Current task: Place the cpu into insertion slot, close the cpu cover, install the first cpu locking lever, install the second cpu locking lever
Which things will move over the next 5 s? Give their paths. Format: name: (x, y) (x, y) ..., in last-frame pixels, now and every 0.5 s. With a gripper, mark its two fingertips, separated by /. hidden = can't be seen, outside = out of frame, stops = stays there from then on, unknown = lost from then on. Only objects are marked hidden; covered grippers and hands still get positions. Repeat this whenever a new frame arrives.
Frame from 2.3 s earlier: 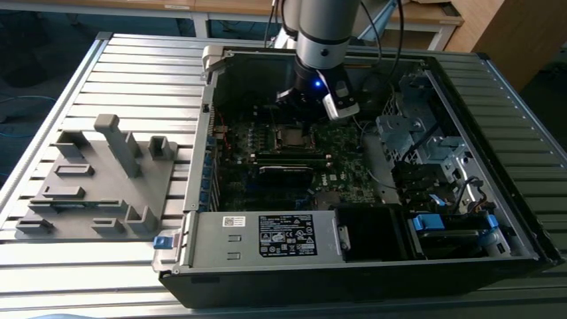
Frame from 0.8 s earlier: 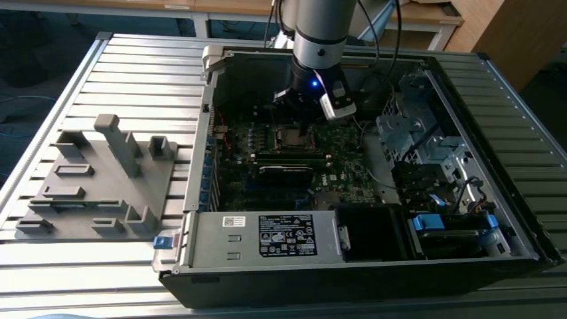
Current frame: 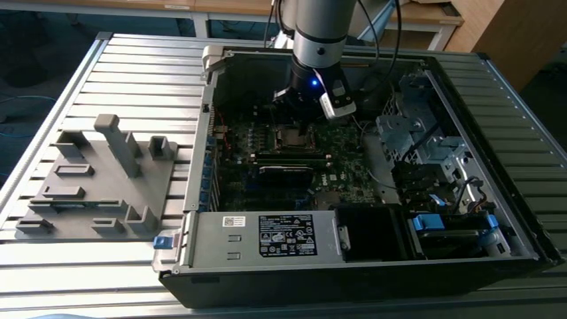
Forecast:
gripper: (304, 133)/(304, 133) (304, 132)/(304, 132) (304, 132)/(304, 132) (304, 133)/(304, 133) (304, 133)/(304, 133) (302, 133)/(302, 133) (298, 133)/(298, 133) (295, 133)/(295, 133) (291, 134)/(291, 133) stops

